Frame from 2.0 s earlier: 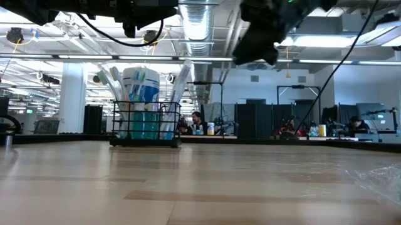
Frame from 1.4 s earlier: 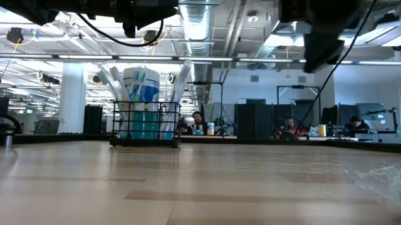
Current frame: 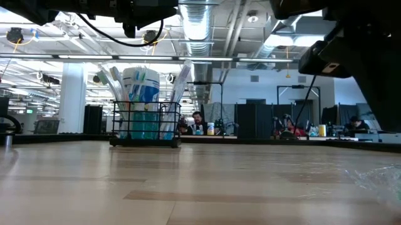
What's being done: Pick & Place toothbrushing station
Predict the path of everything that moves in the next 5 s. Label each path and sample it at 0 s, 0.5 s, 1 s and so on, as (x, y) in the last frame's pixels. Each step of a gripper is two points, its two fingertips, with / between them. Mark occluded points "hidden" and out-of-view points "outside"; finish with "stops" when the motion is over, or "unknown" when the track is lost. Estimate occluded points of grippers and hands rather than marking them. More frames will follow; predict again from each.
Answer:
wrapped green toothbrush: (395, 186) (395, 186) (395, 186) (395, 186) (395, 186) (395, 186) (395, 186) (396, 184) (395, 181) (387, 180) (330, 116)
robot's right gripper: outside outside outside outside outside outside/(396, 141) outside/(399, 142) outside outside outside (291, 102)/(291, 102)

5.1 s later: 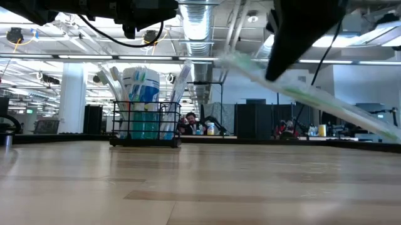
wrapped green toothbrush: (316, 100) (278, 83) (248, 53) (226, 35) (216, 39) (207, 50) (198, 68) (185, 74) (175, 75) (174, 83) (173, 90)
robot's right gripper: (274, 80)/(274, 80) (241, 61)/(241, 61) (225, 32)/(225, 32) (221, 11)/(221, 11) (211, 16)/(211, 16) (206, 28)/(206, 28) (197, 45)/(197, 45) (185, 49)/(185, 49) (179, 50)/(179, 50) (178, 56)/(178, 56) (173, 70)/(173, 70)

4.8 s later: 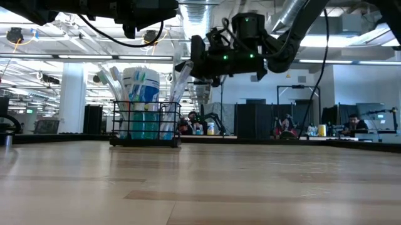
wrapped green toothbrush: (173, 89) (172, 91) (173, 93) (173, 98) stops
robot's right gripper: (175, 67)/(175, 67) (174, 68)/(174, 68) (178, 67)/(178, 67) (180, 79)/(180, 79) (176, 84)/(176, 84) (177, 92)/(177, 92) (176, 91)/(178, 92) (184, 79)/(189, 83) (210, 81)/(213, 84) (265, 98)/(268, 102) (326, 101)/(326, 105)

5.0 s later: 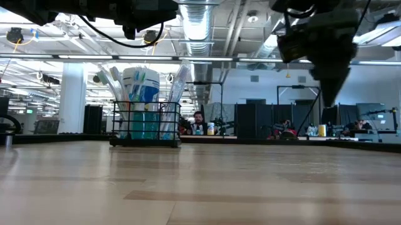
wrapped orange toothbrush: hidden hidden hidden hidden hidden hidden hidden hidden (390, 144) (347, 118) (279, 74)
robot's right gripper: (326, 101)/(326, 105) (392, 93)/(389, 99) outside outside outside outside outside outside outside (297, 108)/(297, 108) (238, 51)/(238, 51)

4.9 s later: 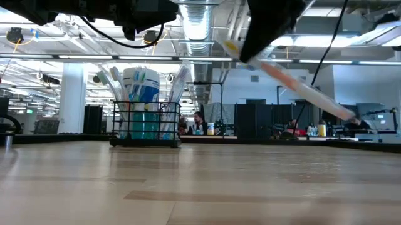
wrapped orange toothbrush: (289, 81) (242, 46) (209, 18) (195, 6) (185, 3) (181, 2) (180, 2) (180, 2) (180, 2) (160, 4) (141, 12)
robot's left gripper: (176, 16)/(178, 9) (176, 16)/(178, 9) (177, 10)/(178, 3) outside outside outside outside outside outside outside outside
robot's right gripper: (245, 61)/(245, 61) (208, 16)/(208, 16) outside outside outside outside outside outside outside stops

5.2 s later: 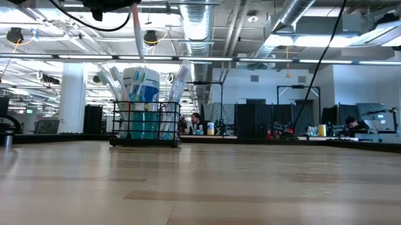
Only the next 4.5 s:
wrapped orange toothbrush: (136, 20) (135, 42) (130, 63) (128, 75) (125, 85) (124, 93) (123, 96) stops
robot's left gripper: outside (141, 22)/(141, 22) (136, 44)/(137, 44) (133, 56)/(134, 56) (131, 64)/(131, 64) (127, 74)/(128, 74) (127, 77)/(127, 77) (127, 81)/(127, 80) (123, 88)/(124, 87) (122, 86)/(124, 85)

